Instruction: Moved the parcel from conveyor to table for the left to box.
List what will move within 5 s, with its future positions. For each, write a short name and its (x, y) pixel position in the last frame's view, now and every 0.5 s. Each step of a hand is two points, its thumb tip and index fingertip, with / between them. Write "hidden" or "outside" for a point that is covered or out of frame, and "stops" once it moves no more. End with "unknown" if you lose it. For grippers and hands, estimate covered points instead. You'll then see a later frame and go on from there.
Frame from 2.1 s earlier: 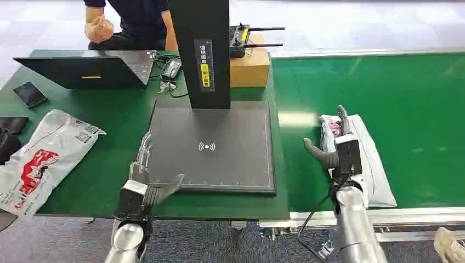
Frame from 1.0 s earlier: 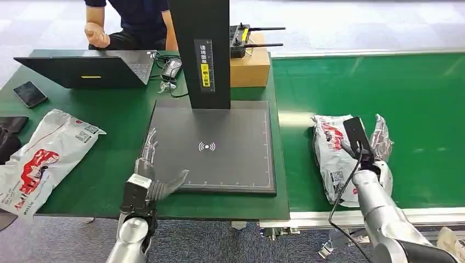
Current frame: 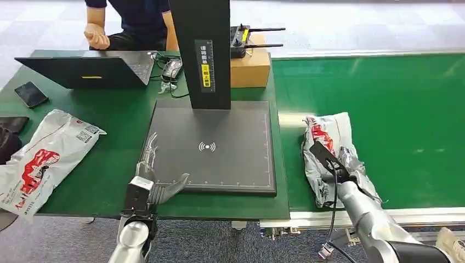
white plastic parcel with red print: (335, 162) (331, 159) (323, 147) (309, 120) (265, 123) (228, 134) (237, 139) (239, 142) stops
left robot hand: (187, 174)/(155, 134) (187, 175)/(155, 135) (187, 176)/(154, 135) (186, 176)/(153, 136) (185, 177)/(152, 136) (181, 178)/(148, 138) (176, 182)/(142, 142) (174, 181)/(138, 142) (173, 179)/(136, 139) (178, 165)/(144, 120) (195, 152)/(168, 103)
right robot hand: (322, 172)/(342, 148) (319, 169)/(336, 150) (315, 160)/(328, 141) (308, 142)/(319, 115) (277, 145)/(282, 117) (243, 155)/(246, 127) (239, 149)/(240, 118) (243, 161)/(250, 118) (264, 172)/(296, 125) (267, 190)/(295, 138) (257, 206)/(281, 150)
human hand: (86, 33)/(97, 40) (87, 34)/(98, 40) (85, 37)/(95, 44) (78, 44)/(84, 53) (75, 43)/(80, 55) (77, 42)/(81, 53) (78, 40)/(83, 52) (86, 42)/(94, 48) (123, 45)/(121, 52) (126, 47)/(126, 53) (128, 48)/(130, 55)

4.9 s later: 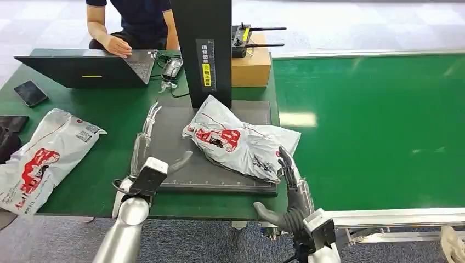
white plastic parcel with red print: (239, 142) (239, 142) (239, 142) (239, 142) (239, 142) (237, 138) (235, 136) (233, 130) (198, 99) (127, 67) (53, 62)
left robot hand: (191, 152)/(160, 105) (213, 152)/(201, 99) (231, 158)/(233, 107) (235, 153)/(245, 110) (231, 149)/(235, 114) (222, 145)/(219, 121) (217, 142)/(210, 125) (210, 140)/(200, 126) (175, 121)/(161, 108) (116, 99)/(98, 87) (52, 89)/(34, 81)
right robot hand: (256, 204)/(280, 148) (260, 213)/(283, 158) (262, 214)/(285, 158) (261, 211)/(283, 156) (259, 212)/(279, 156) (257, 213)/(277, 157) (254, 212)/(274, 156) (250, 205)/(270, 152) (244, 199)/(264, 148) (241, 194)/(260, 145) (241, 191)/(260, 142)

